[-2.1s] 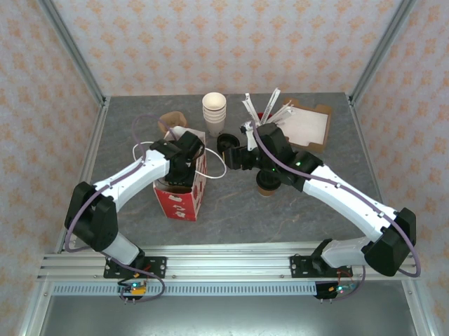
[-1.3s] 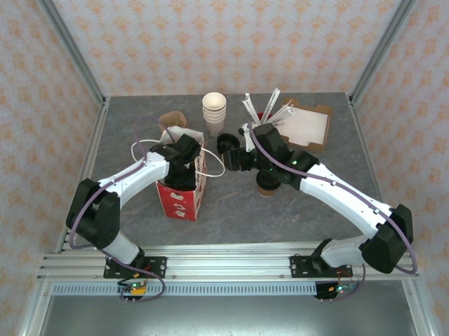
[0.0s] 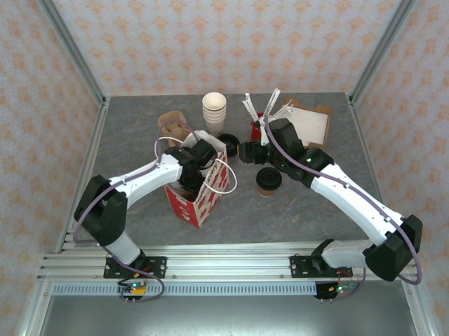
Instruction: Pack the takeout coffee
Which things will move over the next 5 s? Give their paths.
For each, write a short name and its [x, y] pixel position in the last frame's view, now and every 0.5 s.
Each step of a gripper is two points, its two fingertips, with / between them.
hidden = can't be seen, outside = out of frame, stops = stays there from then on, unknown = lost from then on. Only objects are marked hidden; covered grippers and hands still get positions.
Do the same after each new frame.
robot's left gripper: [200, 191]/[206, 193] [200, 193]/[206, 196] [197, 195]/[205, 199] [196, 195]/[207, 201] [196, 195]/[209, 201] [197, 193]/[211, 200] [195, 190]/[212, 198] [195, 177]/[213, 185] [193, 152]/[213, 159] [195, 139]/[215, 145] [199, 142]/[218, 148]
robot's right gripper: [242, 148]/[260, 144] [242, 148]/[261, 144] [242, 148]/[261, 144] [242, 149]/[260, 145] [241, 149]/[259, 145] [241, 149]/[259, 145] [241, 149]/[259, 145] [241, 149]/[260, 145] [252, 144]/[272, 142] [266, 153]/[284, 157] [258, 165]/[273, 169]

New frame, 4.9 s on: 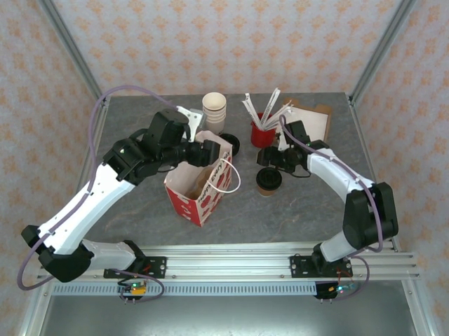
brown coffee cup with black lid: [268, 182] [264, 185] [260, 189] [257, 191] stops
robot's left gripper: [197, 141]/[217, 147] [216, 149]/[235, 158] [261, 168]/[277, 183] [256, 177]/[269, 192] [253, 180]/[267, 195] stops
robot's right gripper: [260, 161]/[275, 165] [252, 175]/[267, 179] [302, 146]/[315, 158] [313, 153]/[327, 166] [304, 157]/[320, 169] [304, 158]/[320, 169] stops

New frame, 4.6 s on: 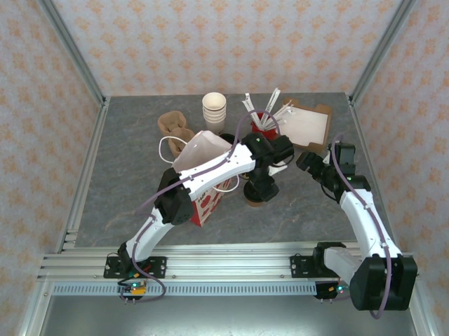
brown coffee cup with black lid: [255, 192] [255, 193] [255, 194] [255, 194] [255, 194] [256, 191] [260, 177] [263, 164] [242, 152] [194, 148] [192, 160]
robot's left gripper: [251, 178]/[265, 195] [250, 179]/[264, 196] [250, 181]/[264, 197] [251, 184]/[263, 198] [251, 184]/[263, 198] [251, 184]/[263, 198] [252, 185]/[263, 197] [263, 165]/[275, 178] [219, 135]/[236, 147] [175, 147]/[194, 156] [177, 159]/[195, 168]
robot's right gripper: [302, 160]/[318, 172] [301, 161]/[318, 172] [301, 161]/[318, 172] [301, 161]/[318, 172] [301, 161]/[318, 172] [301, 161]/[318, 172] [300, 161]/[317, 172] [302, 161]/[319, 172] [270, 157]/[288, 159] [234, 175]/[247, 163] [228, 168]/[240, 161]

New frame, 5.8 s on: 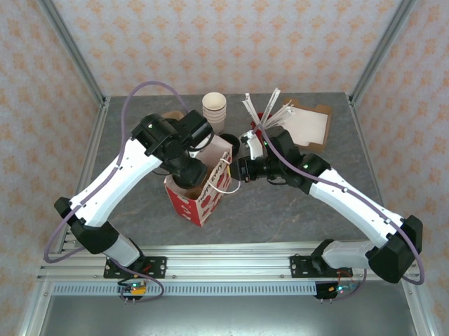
brown coffee cup with black lid: [188, 179] [189, 184] [190, 187] [191, 188] [192, 189] stops
robot's left gripper: [179, 168]/[197, 177] [182, 173]/[199, 182] [183, 177]/[199, 186] [185, 181]/[201, 189] [185, 183]/[201, 190] [185, 185]/[201, 192] stops
robot's right gripper: [228, 170]/[232, 169] [229, 170]/[234, 168] [230, 170]/[236, 168] [231, 169]/[236, 168] [231, 169]/[236, 168] [230, 169]/[237, 167] [230, 169]/[238, 166] stops

